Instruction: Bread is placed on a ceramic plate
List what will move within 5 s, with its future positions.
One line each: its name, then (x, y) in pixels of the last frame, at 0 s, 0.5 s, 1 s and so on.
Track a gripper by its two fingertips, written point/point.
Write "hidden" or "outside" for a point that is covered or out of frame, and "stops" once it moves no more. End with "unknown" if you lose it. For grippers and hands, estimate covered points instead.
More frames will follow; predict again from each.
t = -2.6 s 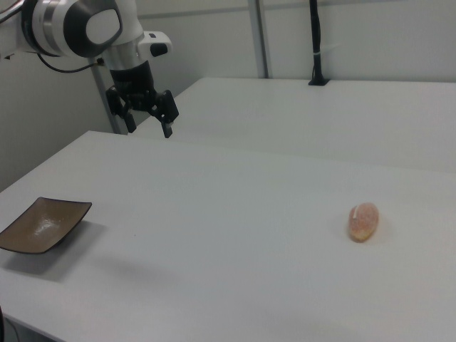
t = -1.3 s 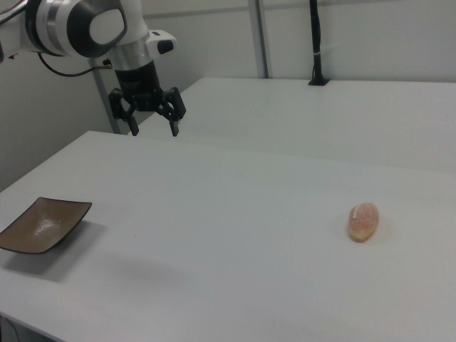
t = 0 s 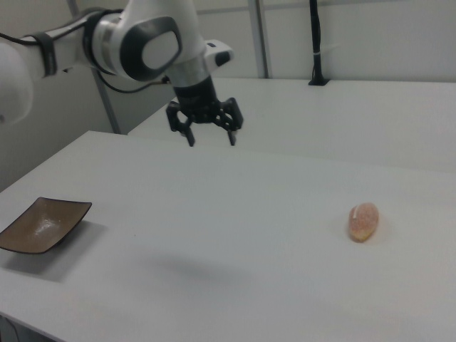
oval bread roll: (363, 222) (363, 222) (363, 222) (363, 222) (363, 222) (363, 221) (361, 220) (357, 209) (349, 193) (279, 182) (208, 172)
gripper: (233, 143)/(195, 145) (297, 149)/(261, 151) (346, 162)/(309, 161) (363, 183)/(328, 181) (374, 203)/(340, 200) (375, 215)/(342, 211) (373, 221)/(350, 218) (368, 219)/(357, 217) (360, 194)/(349, 193) (303, 170)/(290, 168) (218, 167)/(204, 164)

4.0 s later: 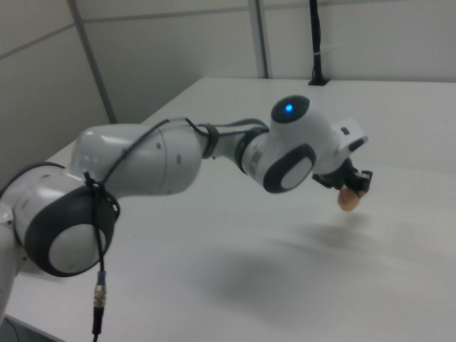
oval bread roll: (352, 193) (282, 183) (211, 173) (144, 166) (85, 167) (34, 171) (37, 195) (40, 219) (41, 224) (42, 228) (42, 228)
gripper: (362, 195)/(350, 194) (306, 171)/(294, 169) (221, 166)/(208, 164) (153, 174)/(140, 171) (90, 166)/(77, 164) (39, 177)/(26, 175) (35, 207)/(24, 206) (47, 222)/(36, 220) (52, 226)/(32, 223) (55, 215)/(31, 211) (65, 170)/(43, 164)

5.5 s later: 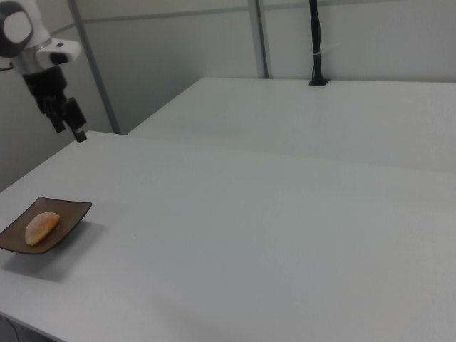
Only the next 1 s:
gripper: (83, 141)/(64, 132) (130, 138)/(104, 129) (165, 137)/(134, 131)

